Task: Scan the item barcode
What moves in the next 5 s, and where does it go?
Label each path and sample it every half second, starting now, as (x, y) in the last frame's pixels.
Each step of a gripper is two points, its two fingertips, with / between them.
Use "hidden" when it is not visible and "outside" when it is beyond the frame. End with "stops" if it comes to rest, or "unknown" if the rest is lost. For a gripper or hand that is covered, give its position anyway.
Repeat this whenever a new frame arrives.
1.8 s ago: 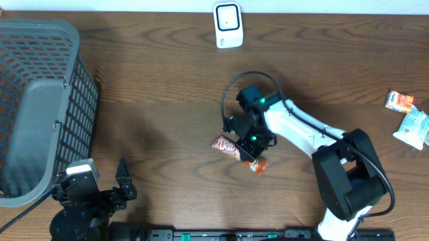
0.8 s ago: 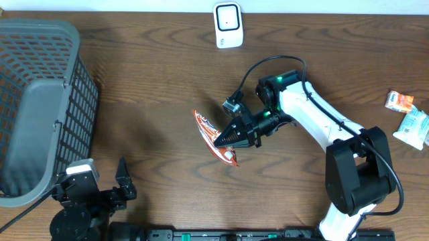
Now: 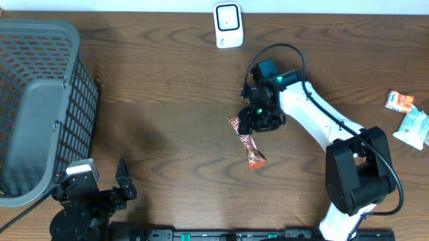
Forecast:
red candy bar: (247, 143) (247, 142) (260, 140) (267, 139) (269, 139) (273, 142) (274, 144) (272, 146) (271, 148) (229, 155) (218, 139)
robot's right gripper: (241, 132)/(254, 130) (245, 133)/(245, 133) (252, 137)/(252, 137) (256, 116)/(256, 116) (266, 135)/(266, 135) (248, 130)/(280, 126) (258, 158)/(289, 151) (263, 147)/(278, 144) (272, 155)/(272, 155) (228, 163)/(228, 163) (217, 147)/(217, 147)

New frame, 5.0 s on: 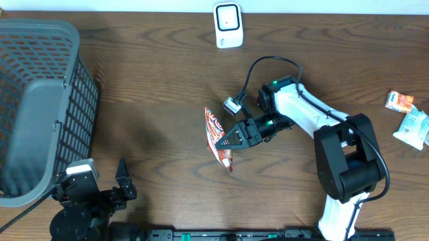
red candy bar: (218, 139) (208, 148) (194, 161) (206, 150) (222, 151) (235, 151) stops
robot's right gripper: (217, 147)/(217, 147) (206, 161)/(206, 161) (195, 172)/(195, 172) (212, 152)/(212, 152) (235, 148)/(235, 148) (235, 162)/(235, 162) (239, 128)/(251, 125) (234, 123)/(262, 110) (222, 162)/(248, 142) (230, 168)/(249, 153) (234, 166)/(249, 154)

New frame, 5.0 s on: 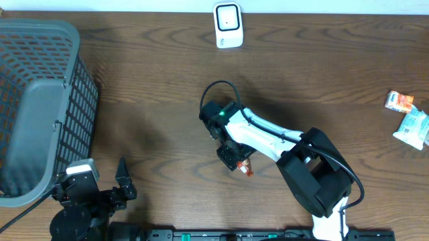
red candy bar: (236, 151) (238, 153) (238, 139) (242, 129) (249, 104) (256, 75) (255, 51) (249, 31) (239, 18) (239, 24) (247, 35)
robot's right gripper: (234, 166)/(249, 154) (241, 167)/(241, 167) (241, 149)/(241, 149) (240, 143)/(240, 143) (243, 142)/(243, 142) (257, 83)/(257, 83) (259, 56)/(259, 56) (258, 28)/(258, 28) (247, 15)/(247, 15) (247, 23)/(247, 23) (255, 38)/(255, 38)

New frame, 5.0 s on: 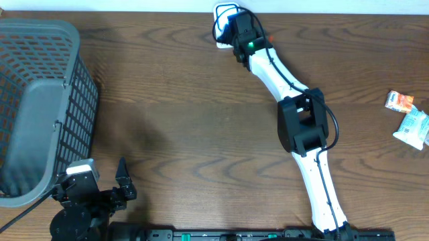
red candy bar: (247, 35) hidden hidden (379, 90) hidden (379, 141) stops
robot's right gripper: (255, 38)/(255, 38) (264, 54)/(264, 54) (323, 67)/(323, 67) (386, 108)/(386, 108) (394, 126)/(424, 137) (368, 63)/(405, 76) (387, 66)/outside outside outside outside (394, 165)/outside

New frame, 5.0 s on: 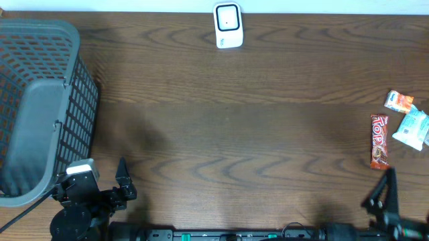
robot's left gripper: (80, 168)/(122, 160) (80, 168)/(122, 160) (80, 168)/(122, 160) (80, 168)/(122, 160) (80, 168)/(122, 160) (80, 153)/(121, 146) (95, 137)/(132, 131) (105, 141)/(139, 136) (109, 139)/(144, 137) stops
robot's right gripper: (394, 165)/outside (364, 127)/(398, 137) (346, 124)/(375, 134) (334, 130)/(361, 142) stops

